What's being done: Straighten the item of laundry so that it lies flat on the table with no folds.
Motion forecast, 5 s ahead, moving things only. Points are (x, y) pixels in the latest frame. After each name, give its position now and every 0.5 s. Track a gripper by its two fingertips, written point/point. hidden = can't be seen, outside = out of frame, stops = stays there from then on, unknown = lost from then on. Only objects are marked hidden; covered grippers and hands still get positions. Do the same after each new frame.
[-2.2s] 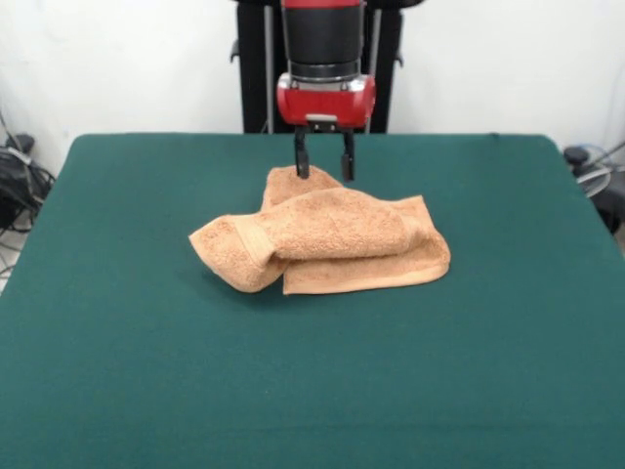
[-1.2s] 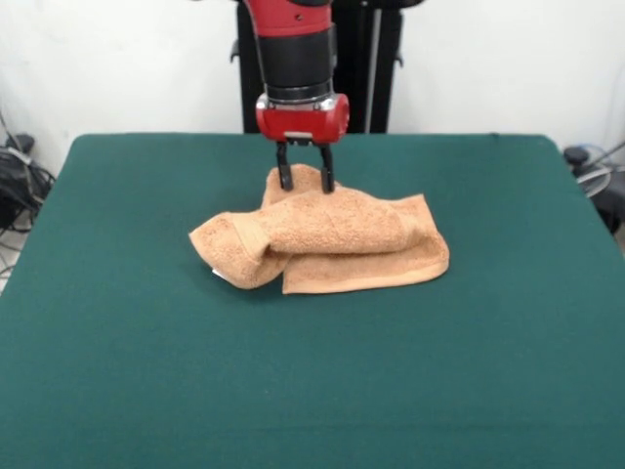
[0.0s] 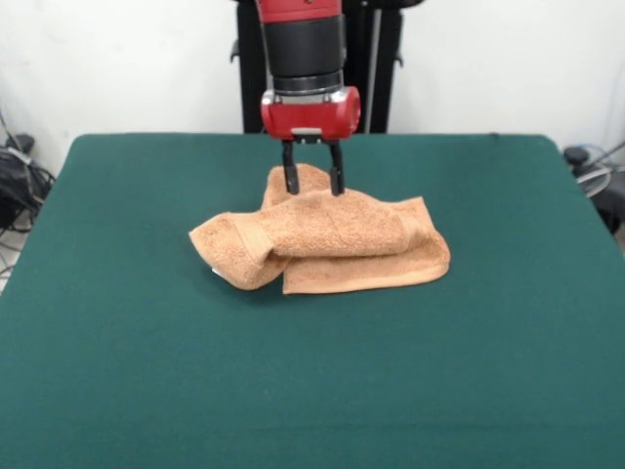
gripper: (336, 192)/(303, 192) (338, 196)/(306, 196) (338, 199)/(306, 199) (321, 198)/(290, 197) (324, 195)/(294, 195) (315, 198)/(284, 198) (300, 201)/(270, 200) (297, 206)/(267, 205) (300, 217)/(269, 217) (304, 224)/(274, 224) (288, 220)/(258, 220)

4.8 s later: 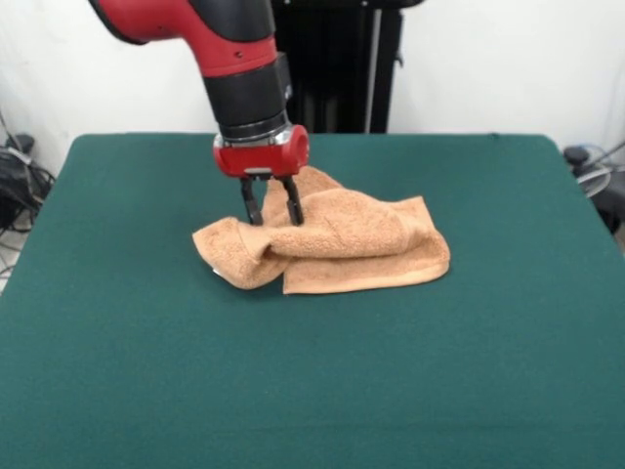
gripper: (298, 222)/(268, 223) (281, 215)/(251, 216) (284, 214)/(255, 215) (289, 214)/(259, 215) (292, 220)/(262, 222) (295, 223)/(265, 225) (289, 225)/(270, 226) (281, 226)/(281, 226) (275, 225)/(275, 225) (254, 212)/(254, 212) (242, 197)/(242, 197)

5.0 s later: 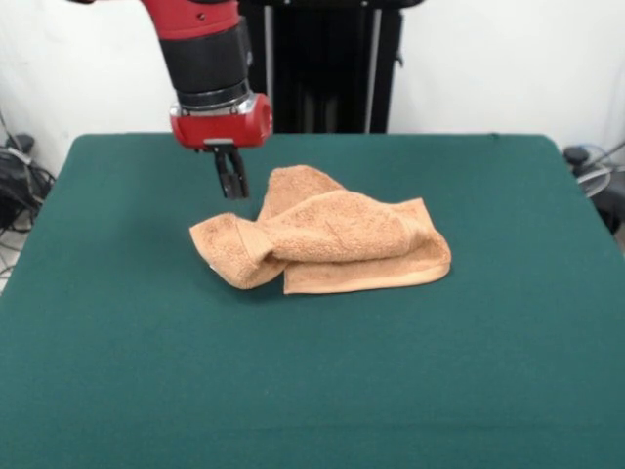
gripper: (242, 196)/(242, 196) (263, 198)/(235, 199) (267, 198)/(235, 200) (275, 203)/(244, 205) (285, 210)/(255, 212) (290, 214)/(261, 216) (285, 219)/(255, 221) (269, 225)/(239, 227) (264, 226)/(234, 229) (258, 230)/(239, 232) (249, 231)/(249, 231)

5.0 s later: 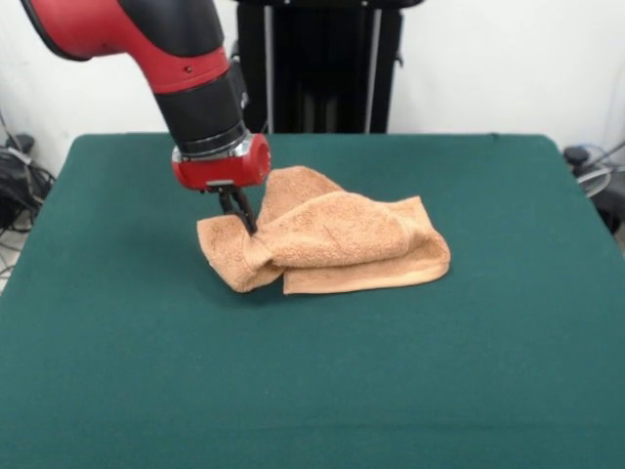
orange towel: (325, 240) (323, 238) (316, 231) (313, 223) (306, 212) (301, 186) (299, 158) (300, 146) (318, 151) (330, 160) (355, 173)
gripper: (250, 231)/(250, 231) (247, 230)/(247, 230) (236, 207)/(236, 207) (231, 176)/(231, 176) (227, 156)/(227, 156) (247, 102)/(247, 102) (292, 43)/(292, 43) outside outside outside (387, 11)/(387, 11)

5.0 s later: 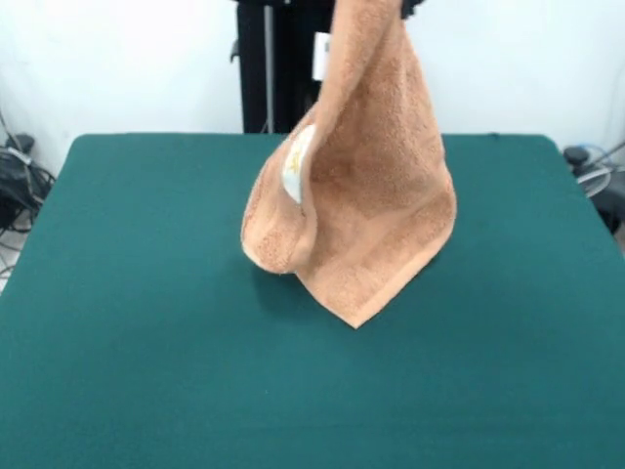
orange towel: (355, 173) (386, 180) (497, 172) (528, 163) (487, 171) (421, 183) (394, 193) (398, 198) (398, 196) (391, 198) (390, 204)
gripper: (407, 19)/(407, 19) (487, 28)/(487, 28) (563, 15)/(563, 15) outside (482, 12)/(482, 12) (354, 61)/(354, 61) (353, 86)/(353, 86) (375, 89)/(375, 89) (380, 75)/(380, 75) (356, 87)/(356, 87) (352, 104)/(352, 104)

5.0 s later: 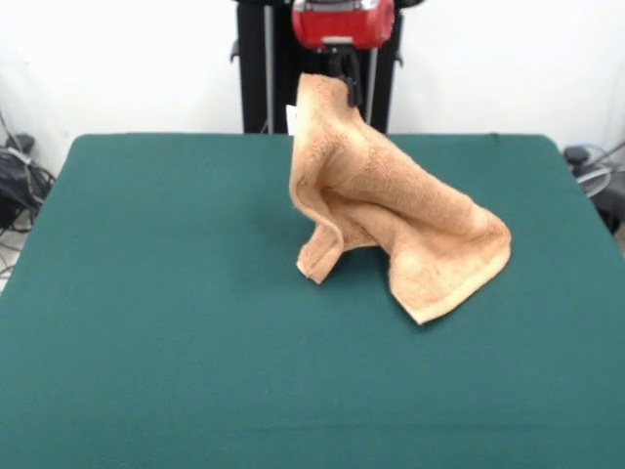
orange towel: (390, 204) (388, 207) (389, 210) (391, 212) (387, 215) (384, 218) (381, 218) (378, 216) (375, 214) (367, 211) (339, 207)
gripper: (352, 104)/(352, 104) (355, 112)/(355, 112) (377, 123)/(377, 123) (384, 125)/(384, 125) (363, 129)/(363, 129) (347, 135)/(347, 135) (335, 131)/(335, 131) (332, 130)/(332, 130) (324, 129)/(324, 129) (303, 127)/(303, 127) (280, 121)/(280, 121)

